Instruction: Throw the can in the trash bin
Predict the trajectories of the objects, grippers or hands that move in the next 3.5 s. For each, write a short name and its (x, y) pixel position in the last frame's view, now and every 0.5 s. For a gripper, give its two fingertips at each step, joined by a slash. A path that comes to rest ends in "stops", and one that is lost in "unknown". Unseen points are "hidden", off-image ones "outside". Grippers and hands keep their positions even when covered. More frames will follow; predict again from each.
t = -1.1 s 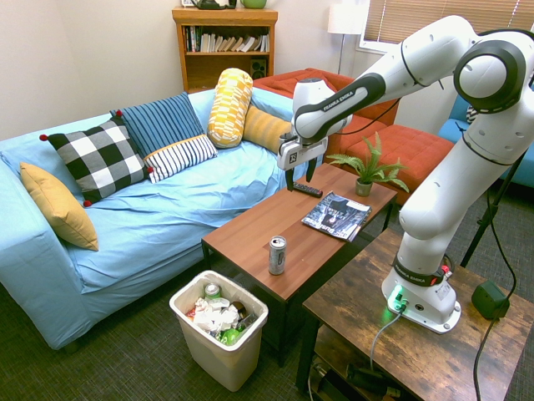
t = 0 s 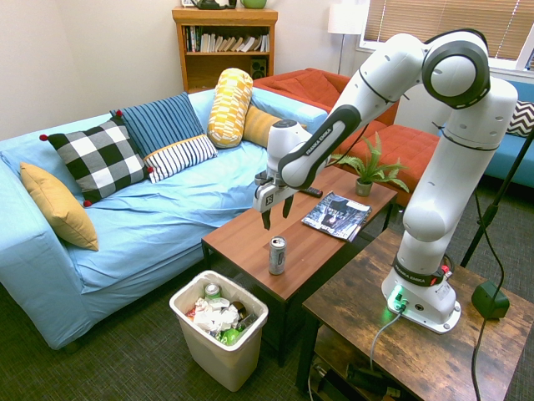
silver drink can: (277, 255) (277, 255) (277, 255) (277, 255) (276, 256) (261, 238) (232, 243) (218, 263)
robot gripper: (267, 229)/(285, 217) (265, 241)/(283, 230) (266, 254)/(285, 242) (268, 259)/(286, 248) (270, 259)/(285, 251) (256, 241)/(269, 233) (228, 247)/(241, 237) (214, 268)/(226, 258)

